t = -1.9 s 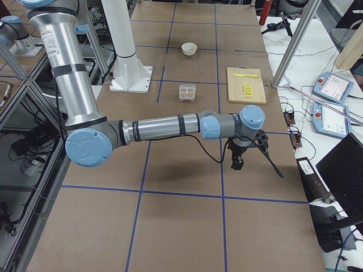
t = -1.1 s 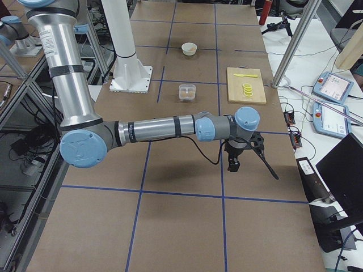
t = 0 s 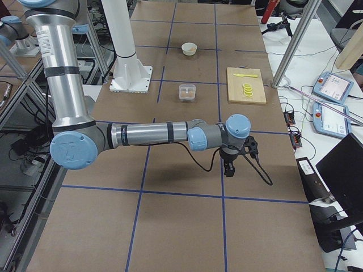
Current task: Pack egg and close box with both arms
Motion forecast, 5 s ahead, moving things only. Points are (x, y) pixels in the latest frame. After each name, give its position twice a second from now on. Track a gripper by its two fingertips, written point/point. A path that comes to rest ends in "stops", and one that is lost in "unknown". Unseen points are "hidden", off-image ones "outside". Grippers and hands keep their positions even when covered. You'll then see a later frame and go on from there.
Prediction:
robot's left gripper: outside/(209, 0) outside/(207, 1) (208, 2)/(207, 6) (203, 16)/(205, 20) (198, 34)/(202, 38) (192, 43)/(197, 47) (190, 47)/(195, 50) (189, 49)/(193, 52) (189, 50)/(193, 53) stops

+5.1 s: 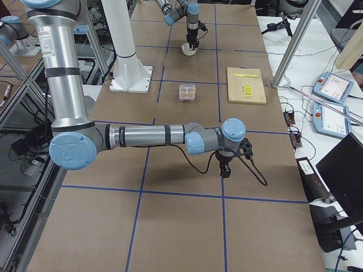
brown egg: (192, 49) (192, 48) (193, 48) (195, 53) (191, 63) (186, 74) (185, 79) (186, 83) (186, 85) stops
robot's left gripper: (191, 51)/(194, 54) (191, 50)/(194, 53) (191, 48)/(195, 51) (194, 52)/(198, 54) (187, 66)/(190, 68) (182, 76)/(184, 78) (184, 81)/(186, 84) (186, 84)/(187, 86) stops

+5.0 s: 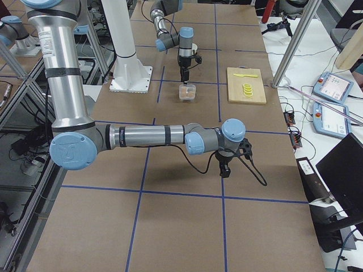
robot's left gripper: (183, 85)/(185, 88) (185, 81)/(188, 84) (195, 60)/(196, 63) (211, 35)/(210, 38) (215, 23)/(212, 27) (216, 20)/(213, 24) (216, 19)/(213, 24) (217, 9)/(214, 14) outside/(214, 4) outside outside
robot's right gripper: (218, 158)/(222, 175) (218, 155)/(222, 173) (215, 133)/(217, 149) (200, 109)/(200, 122) (190, 105)/(190, 106) (188, 91)/(188, 91) (193, 85)/(193, 85) (214, 109)/(214, 109) (225, 138)/(226, 148) (226, 151)/(229, 169) (224, 154)/(228, 172)

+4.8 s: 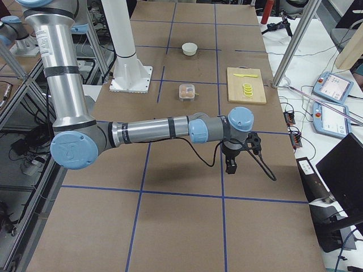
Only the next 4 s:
robot's left gripper: outside outside outside outside outside/(209, 0) outside/(209, 0) outside/(207, 1) stops
robot's right gripper: (225, 154)/(228, 172) (224, 154)/(228, 172) (225, 152)/(229, 169) (225, 149)/(229, 166) (224, 149)/(229, 166) (222, 152)/(226, 169) (217, 156)/(219, 173) stops

